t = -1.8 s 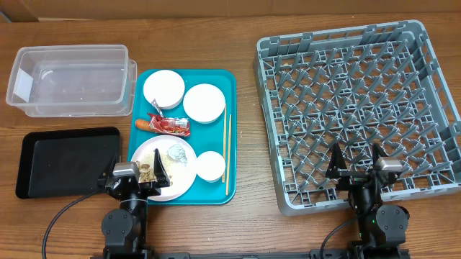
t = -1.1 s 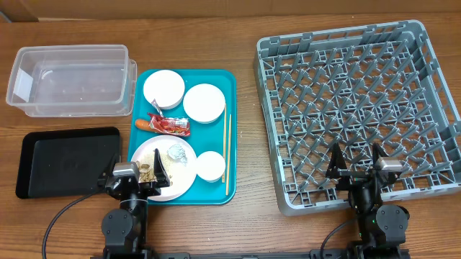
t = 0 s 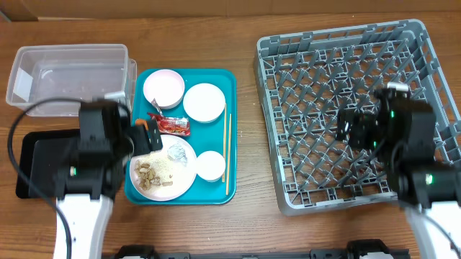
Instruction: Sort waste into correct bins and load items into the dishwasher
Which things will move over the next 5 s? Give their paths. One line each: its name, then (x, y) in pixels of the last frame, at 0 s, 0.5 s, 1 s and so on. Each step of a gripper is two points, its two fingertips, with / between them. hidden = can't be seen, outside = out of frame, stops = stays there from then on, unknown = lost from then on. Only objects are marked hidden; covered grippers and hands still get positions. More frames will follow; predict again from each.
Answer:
red snack wrapper: (169, 124) (170, 125) (171, 126) (170, 123) (170, 122) (171, 123) (171, 123) (173, 124) (169, 124) (143, 108) (105, 81)
robot's left gripper: (114, 136)/(154, 128) (131, 129)/(165, 118) (157, 123)/(159, 122) (128, 81)/(128, 81) (131, 110)/(154, 99) (161, 139)/(181, 130) (165, 129)/(179, 122) (168, 127)/(174, 123) (170, 135)/(170, 135) (112, 76)/(112, 76) (86, 94)/(105, 80)

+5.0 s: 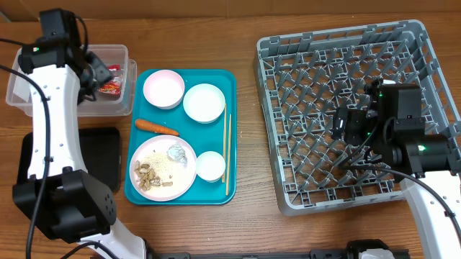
crumpled white paper ball: (177, 153) (177, 153) (177, 153) (165, 139) (114, 107) hidden (84, 94) stops
white cup: (210, 166) (210, 166) (210, 166) (210, 166) (210, 166) (210, 166) (210, 166) (210, 144) (229, 108) (262, 73) (278, 81)
robot's left gripper: (86, 94)/(105, 80) (158, 143)/(181, 135) (171, 163)/(188, 157) (175, 156)/(175, 155) (96, 80)/(99, 78) (108, 87)/(127, 74) (187, 149)/(206, 147) (200, 163)/(200, 163) (211, 65)/(212, 65) (245, 75)/(245, 75) (264, 87)/(264, 87)
robot's right gripper: (334, 120)/(374, 123) (334, 121)/(374, 124) (334, 122)/(374, 125) (334, 122)/(373, 125) (335, 122)/(375, 125) (335, 122)/(375, 126) (335, 124)/(375, 127) (336, 124)/(375, 128) (298, 84)/(327, 74) (281, 104)/(281, 76) (282, 98)/(282, 78)

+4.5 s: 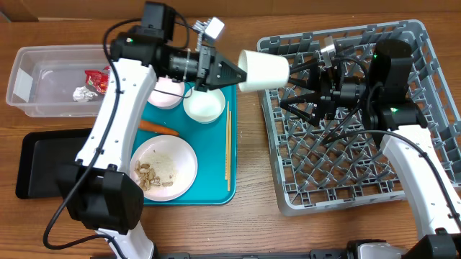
white cup: (264, 70) (279, 81) (285, 76) (391, 106) (421, 144) (422, 148) (421, 146) stops
white bowl: (204, 103) (204, 103) (204, 103) (204, 103) (204, 103) (204, 103) (204, 103) (212, 92) (283, 55) (353, 39) (347, 66)
robot's left gripper: (247, 76)/(248, 76) (264, 87)/(264, 87) (233, 95)/(248, 90) (159, 100)/(180, 95) (157, 100)/(179, 95) (168, 84)/(190, 79) (215, 105)/(230, 105) (224, 107)/(225, 107) (301, 32)/(301, 32) (370, 49)/(370, 49) (333, 51)/(349, 38)
robot's right gripper: (281, 104)/(281, 76) (282, 98)/(282, 79) (282, 87)/(287, 75) (392, 101)/(411, 114) (423, 136)/(446, 155) (401, 104)/(427, 129) (355, 97)/(387, 111) (355, 101)/(387, 115) (407, 118)/(442, 143) (416, 119)/(452, 146) (416, 119)/(452, 146)

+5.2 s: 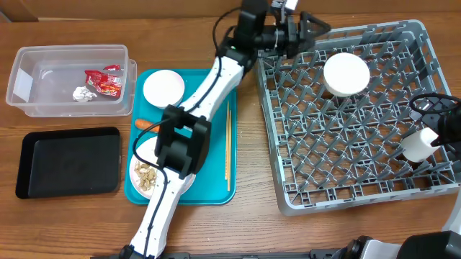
white bowl: (346, 75) (344, 75) (342, 75) (361, 63) (389, 46) hidden (397, 55) (397, 55) (397, 54) (399, 57) hidden
robot's left gripper: (316, 42)/(331, 27) (255, 52)/(283, 44) (149, 73)/(188, 64) (145, 74)/(184, 65) stops
robot's right gripper: (416, 119)/(452, 146) (390, 91)/(421, 111) (354, 76)/(369, 83) (357, 84)/(357, 84) (445, 66)/(446, 66) (412, 83)/(414, 83) (355, 91)/(367, 92) (395, 48)/(413, 59) (407, 61)/(420, 73) (417, 71)/(418, 71) (403, 61)/(403, 61)

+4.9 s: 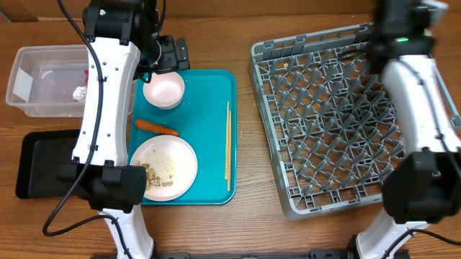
white cup: hidden (424, 137) (423, 137) (422, 138) (421, 138) (419, 152) stops
white bowl: hidden (359, 70) (356, 72) (352, 76) (349, 79) (357, 81) stops
robot's left gripper: (145, 75)/(184, 66) (145, 75)/(184, 66) (146, 74)/(185, 65) (202, 72)/(223, 69) (262, 93)/(263, 93) (261, 82)/(276, 83) (160, 60)/(190, 55) (75, 91)/(107, 73) (51, 101)/(80, 77) (60, 97)/(90, 75) (60, 97)/(90, 75)
robot's right gripper: (424, 51)/(424, 51) (365, 71)/(366, 71) (329, 74)/(362, 74) (443, 113)/(449, 117) (433, 149)/(438, 153) (431, 149)/(437, 154) (420, 120)/(436, 135) (239, 47)/(270, 36) (166, 104)/(185, 96) (173, 96)/(190, 92) (181, 97)/(188, 96)

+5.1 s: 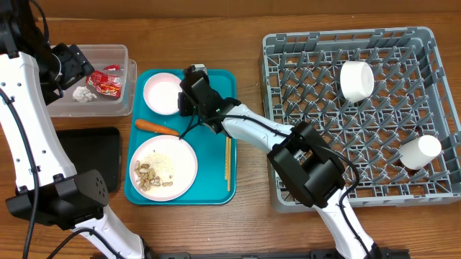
pink bowl: (164, 94) (215, 84) (345, 56) (345, 60) (335, 64) (339, 64) (328, 69) (297, 83) hidden (296, 83) (296, 83)
robot's left gripper: (60, 97)/(90, 75) (60, 97)/(90, 75) (60, 96)/(90, 74) (65, 95)/(94, 72) (65, 95)/(94, 72) (65, 96)/(94, 73) (65, 95)/(94, 73) (65, 95)/(94, 73) (65, 96)/(95, 73) (68, 94)/(97, 72) (130, 90)/(164, 81)
robot's right gripper: (184, 96)/(188, 96) (230, 81)/(230, 81) (374, 63)/(375, 63) (359, 65)/(359, 65) (335, 67)/(335, 67) (351, 51)/(351, 51) (326, 68)/(326, 68) (265, 88)/(277, 73) (325, 53)/(359, 49) (373, 87)/(416, 98) (366, 89)/(398, 103)

